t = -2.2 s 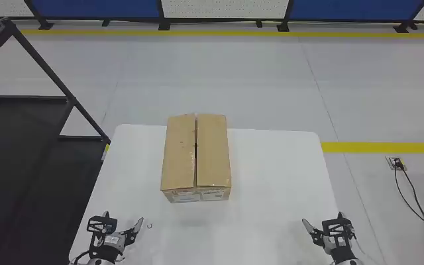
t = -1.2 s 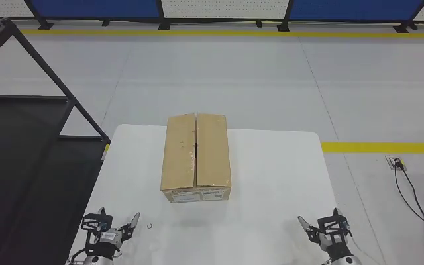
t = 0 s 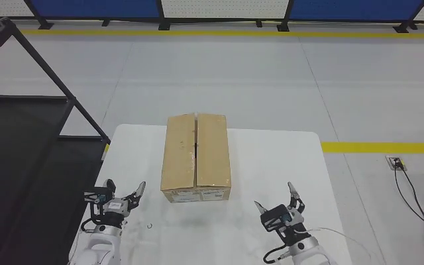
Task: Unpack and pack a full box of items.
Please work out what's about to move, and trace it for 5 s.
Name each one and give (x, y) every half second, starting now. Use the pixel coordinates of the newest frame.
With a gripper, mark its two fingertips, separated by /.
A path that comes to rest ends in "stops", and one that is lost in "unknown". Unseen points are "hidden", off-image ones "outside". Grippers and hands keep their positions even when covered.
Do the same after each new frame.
brown cardboard box: (196, 158) (196, 158) (196, 158) (196, 158) (196, 158) (196, 158) (196, 158) (196, 157) (197, 158) (198, 165) (199, 168)
robot's left gripper: (106, 182)/(146, 184) (112, 177)/(151, 178) (112, 178)/(151, 177) (111, 182)/(149, 179) (111, 182)/(150, 179) (110, 182)/(149, 179) (111, 181)/(149, 178) (111, 180)/(149, 177) (108, 178)/(147, 174) (104, 177)/(143, 170) (106, 177)/(144, 171)
robot's right gripper: (253, 204)/(293, 182) (236, 204)/(271, 179) (214, 203)/(242, 175) (202, 195)/(226, 169) (201, 194)/(226, 168) (201, 186)/(226, 163) (206, 177)/(219, 166) (212, 171)/(213, 171) (216, 170)/(216, 170) (221, 176)/(221, 175) (227, 180)/(228, 180)

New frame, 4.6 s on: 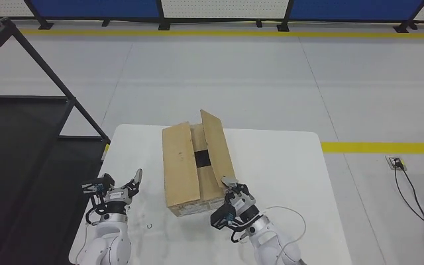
brown cardboard box: (198, 166) (199, 169) (198, 173) (198, 177) (199, 179) (201, 179) (203, 178) (207, 177) (210, 176) stops
robot's left gripper: (104, 177)/(142, 170) (106, 177)/(144, 171) (106, 178)/(144, 173) (113, 178)/(150, 178) (127, 181)/(163, 193) (144, 190)/(174, 216) (158, 192)/(186, 220) (173, 188)/(199, 217) (162, 181)/(191, 207) (126, 172)/(162, 182) (114, 172)/(152, 174)
robot's right gripper: (221, 177)/(222, 177) (227, 180)/(227, 180) (224, 183)/(225, 183) (230, 188)/(230, 187) (235, 183)/(235, 182) (226, 201)/(255, 170) (231, 217)/(265, 181) (237, 223)/(272, 187) (238, 223)/(271, 188) (222, 230)/(250, 198) (208, 232)/(226, 204)

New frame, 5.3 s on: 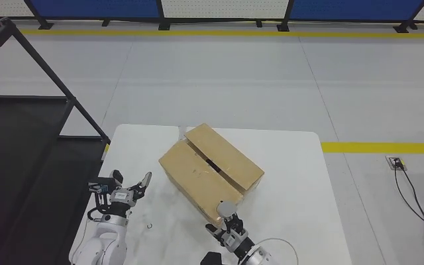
brown cardboard box: (211, 175) (213, 172) (215, 170) (217, 168) (221, 166) stops
robot's left gripper: (114, 172)/(152, 174) (114, 173)/(152, 175) (116, 175)/(154, 177) (116, 176)/(154, 179) (118, 175)/(156, 177) (131, 170)/(169, 176) (142, 169)/(178, 178) (146, 172)/(182, 183) (130, 166)/(168, 170) (129, 164)/(167, 167) (134, 152)/(170, 158)
robot's right gripper: (206, 228)/(223, 202) (220, 221)/(239, 197) (232, 214)/(258, 190) (244, 206)/(273, 183) (255, 196)/(290, 176) (260, 198)/(305, 180) (269, 201)/(315, 184) (268, 199)/(314, 181) (267, 199)/(314, 179) (271, 203)/(321, 184) (276, 206)/(329, 189)

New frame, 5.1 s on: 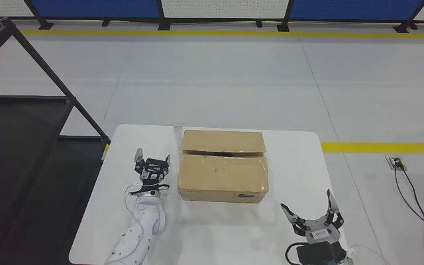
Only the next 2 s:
robot's left gripper: (134, 150)/(170, 156) (135, 148)/(171, 154) (142, 151)/(169, 151) (147, 154)/(170, 148) (154, 155)/(165, 136)
robot's right gripper: (279, 207)/(332, 191) (280, 207)/(334, 191) (277, 204)/(330, 188) (274, 202)/(325, 184) (276, 203)/(328, 186)

